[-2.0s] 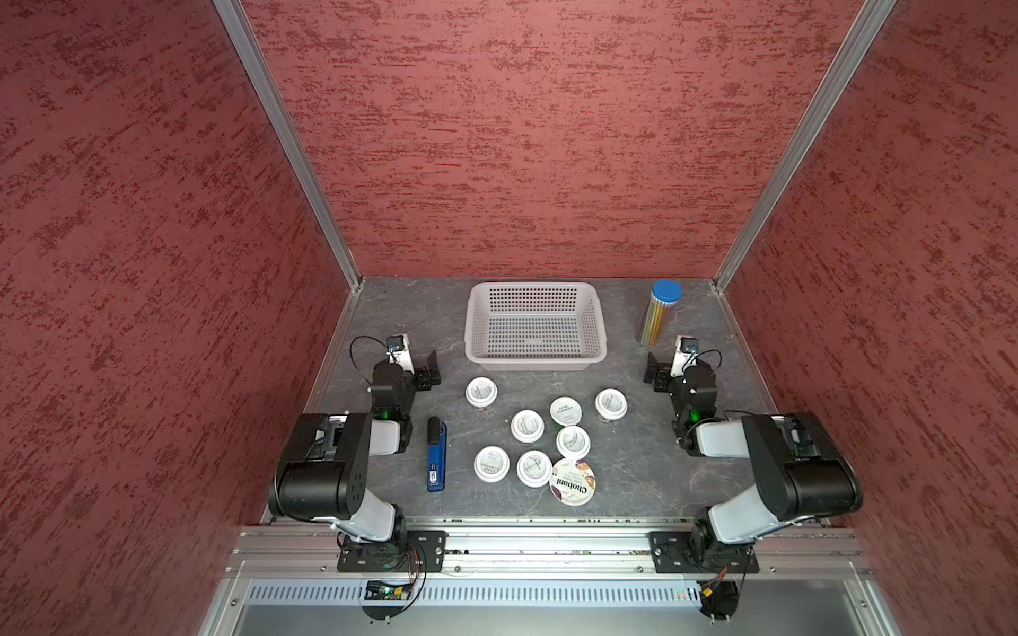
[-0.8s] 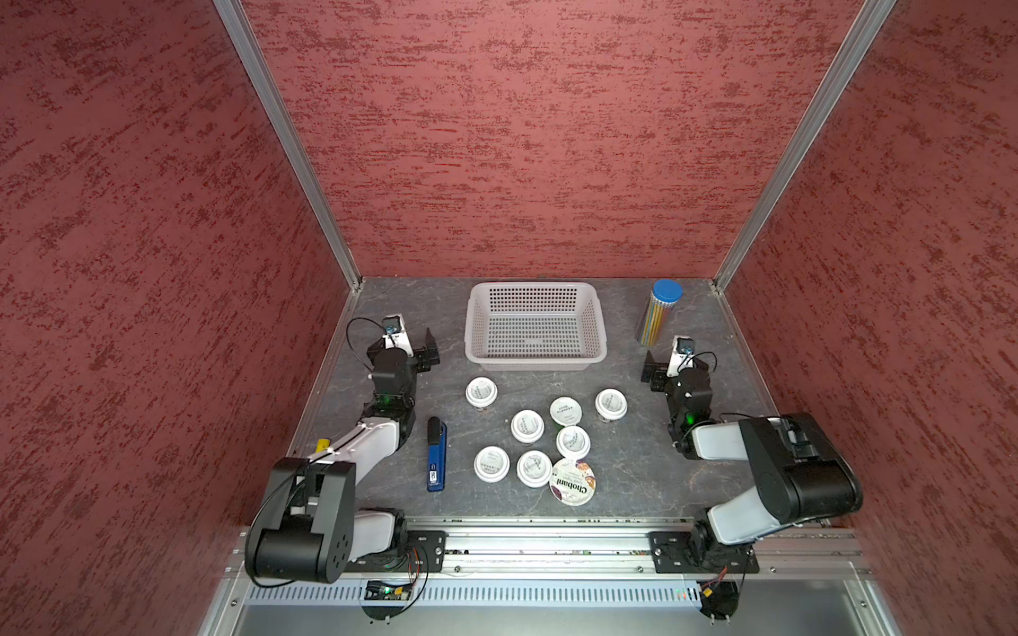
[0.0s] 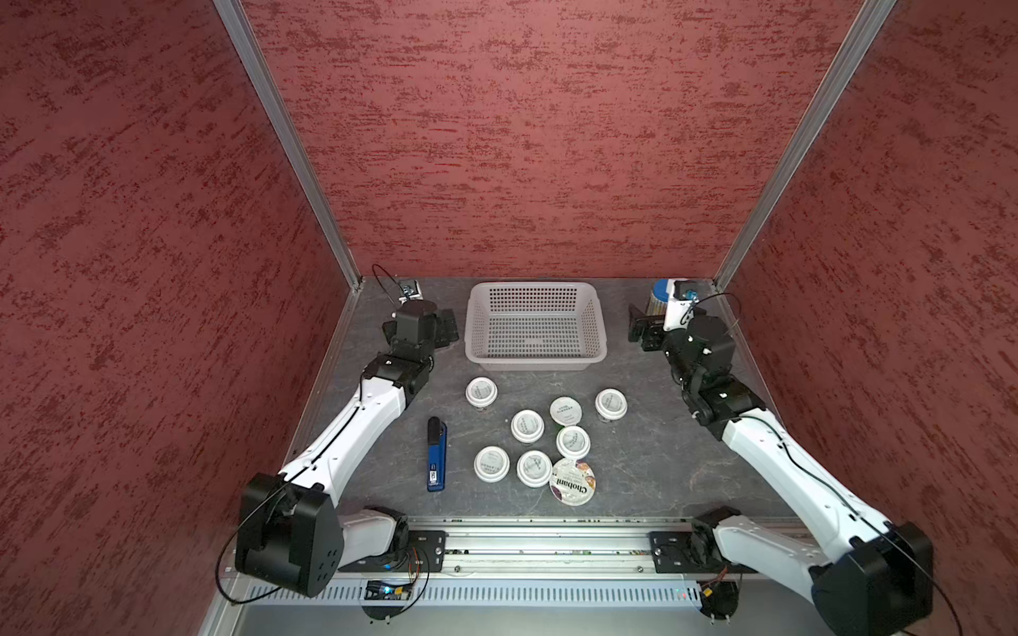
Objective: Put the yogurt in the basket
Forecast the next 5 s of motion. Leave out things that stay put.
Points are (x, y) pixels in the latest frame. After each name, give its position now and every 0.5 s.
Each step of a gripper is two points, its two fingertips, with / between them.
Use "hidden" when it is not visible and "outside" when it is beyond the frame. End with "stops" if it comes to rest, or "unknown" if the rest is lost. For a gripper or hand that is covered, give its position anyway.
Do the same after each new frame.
small white yogurt cup: (611, 404) (611, 404) hidden hidden (611, 404) (611, 404) (611, 404) (603, 364) hidden hidden hidden
robot's left gripper: (404, 321)/(445, 313) (401, 326)/(443, 315) (402, 348)/(443, 335) (405, 351)/(445, 336) (406, 351)/(446, 336) (408, 351)/(449, 337) (405, 350)/(446, 335) (412, 347)/(452, 331) stops
robot's right gripper: (630, 307)/(673, 303) (591, 385)/(629, 378) (599, 409)/(632, 402) (597, 409)/(627, 403) (598, 406)/(627, 399) (598, 403)/(625, 397) (599, 402)/(626, 396) (594, 359)/(622, 354) (555, 309)/(580, 303) (554, 310)/(578, 304) (563, 307)/(588, 302)

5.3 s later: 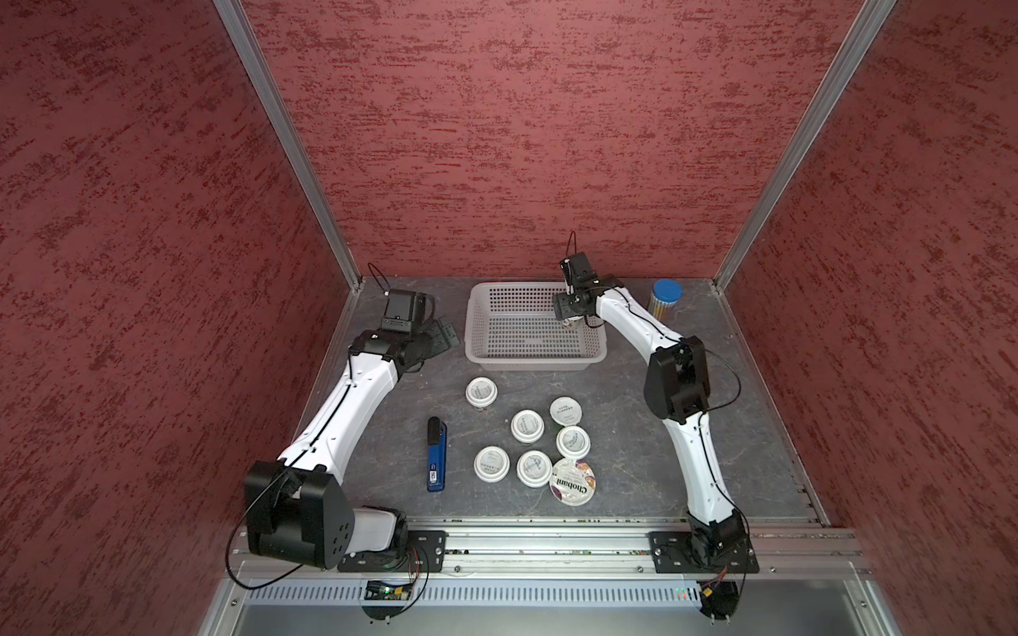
robot's left gripper: (416, 351)/(453, 333) (416, 351)/(453, 333) (416, 352)/(453, 334) (415, 352)/(453, 335) (420, 355)/(458, 340) (446, 358)/(486, 348) stops
robot's right gripper: (563, 307)/(590, 301) (566, 304)/(592, 297) (568, 302)/(593, 295) (562, 296)/(589, 289) (567, 314)/(598, 306) (556, 380)/(585, 369) (551, 411)/(581, 398) (549, 416)/(583, 401) (553, 420)/(583, 406) stops

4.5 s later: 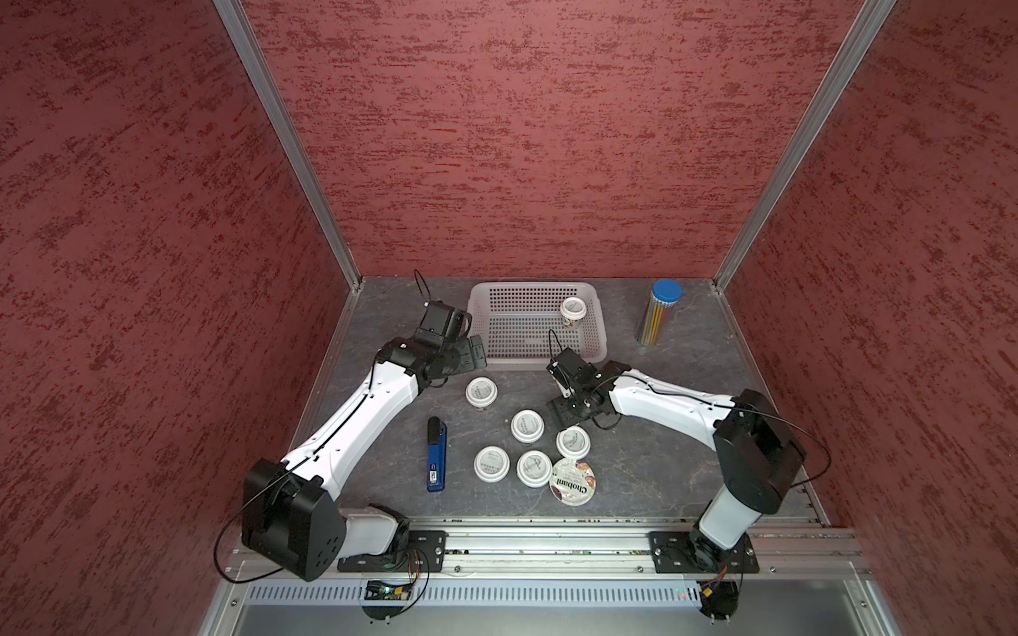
robot's right gripper: (556, 418)/(583, 405) (558, 417)/(584, 405) (560, 392)/(587, 381) (559, 323)/(588, 315) (557, 322)/(582, 316) (561, 327)/(587, 322) (560, 327)/(588, 321) (561, 326)/(589, 319) (564, 326)/(591, 318) (563, 322)/(593, 313) (555, 352)/(586, 338)

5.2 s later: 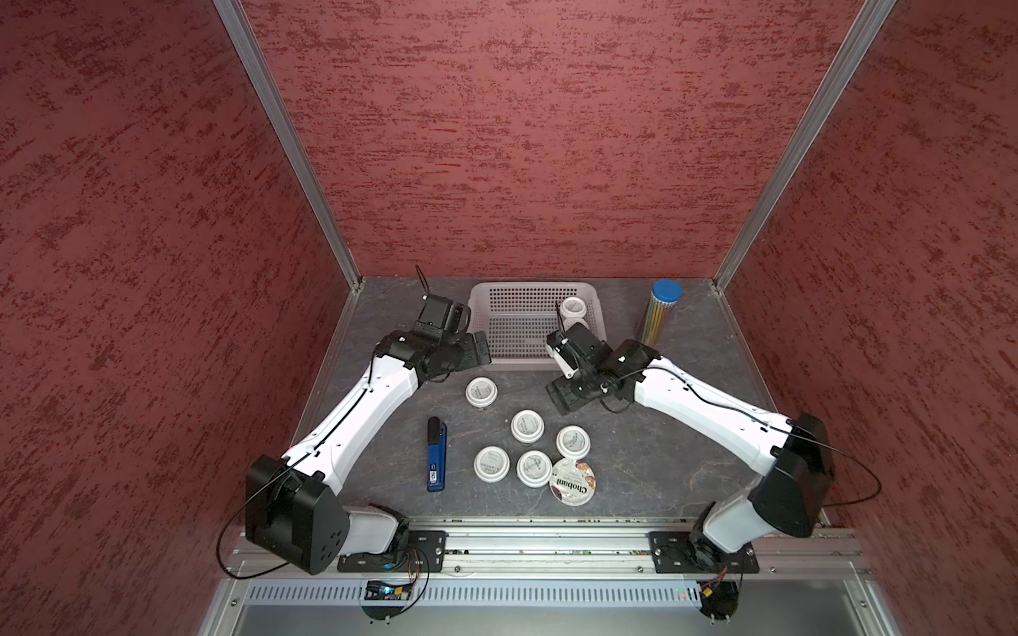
small white yogurt cup: (573, 442) (573, 442) (573, 442) (573, 442) (573, 442) (573, 442) (580, 426) (578, 376) (576, 326) (581, 332) (577, 347)
robot's right gripper: (554, 398)/(584, 381) (559, 443)/(590, 424) (557, 446)/(585, 429) (558, 445)/(584, 429) (559, 447)/(586, 431) (560, 446)/(586, 431) (567, 430)/(593, 416) (569, 366)/(598, 353) (565, 321)/(592, 312) (569, 329)/(596, 321) (569, 336)/(595, 328)

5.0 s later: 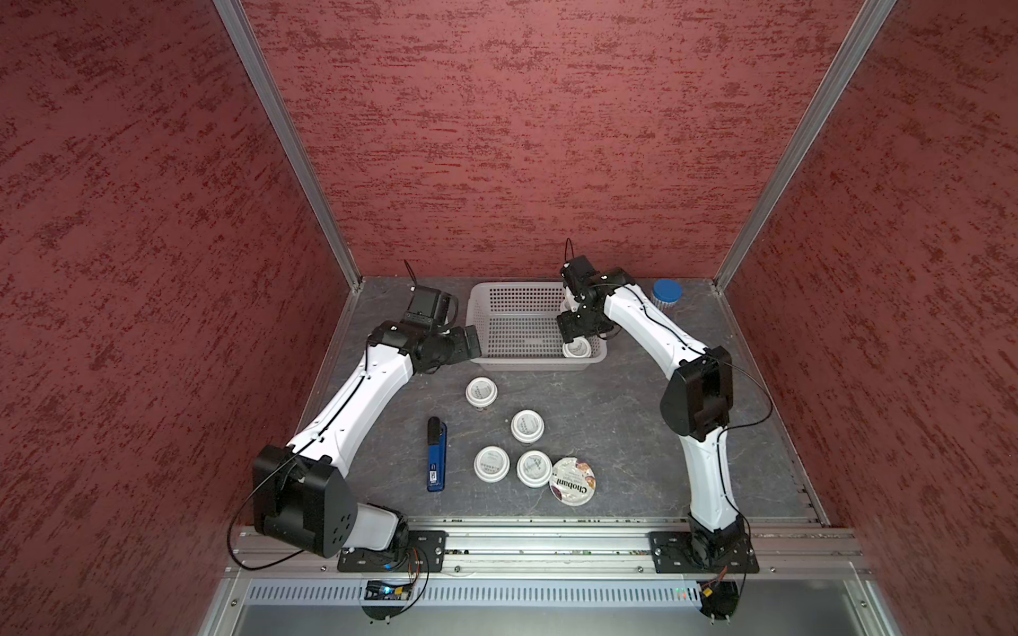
robot's left gripper: (440, 357)/(478, 346) (439, 357)/(477, 346) (445, 358)/(484, 348) (464, 377)/(502, 371) (508, 404)/(541, 409) (522, 415)/(556, 425) (514, 414)/(548, 422) (514, 418)/(546, 425) stops
robot's right gripper: (569, 336)/(595, 328) (570, 337)/(596, 329) (566, 338)/(592, 329) (535, 395)/(561, 379) (560, 397)/(589, 385) (578, 367)/(608, 360) (590, 374)/(621, 368) stops

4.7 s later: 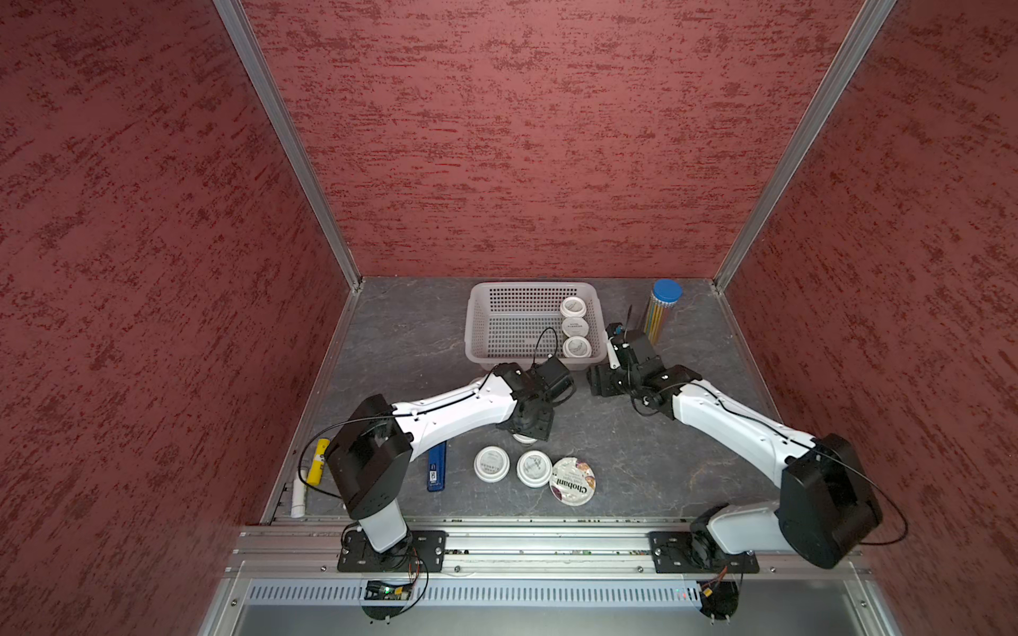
small white yogurt cup: (527, 426) (527, 417) (527, 409) (528, 368) (541, 323) (540, 318) (538, 312) (539, 309) hidden hidden (544, 310)
robot's left gripper: (514, 423)/(541, 431) (514, 420)/(540, 427) (515, 405)/(541, 411) (515, 362)/(541, 365) (529, 319)/(553, 322) (527, 313)/(549, 315) (528, 304)/(549, 304) (529, 308)/(551, 308) (527, 306)/(554, 307) (527, 313)/(554, 314) (509, 334)/(538, 333)
robot's right gripper: (588, 375)/(618, 370) (590, 375)/(619, 370) (590, 373)/(620, 369) (595, 376)/(623, 372) (592, 391)/(621, 384) (579, 395)/(607, 388) (575, 399)/(602, 392) (574, 403)/(601, 395) (574, 404)/(601, 396) (574, 401)/(601, 394) (546, 418)/(570, 399)

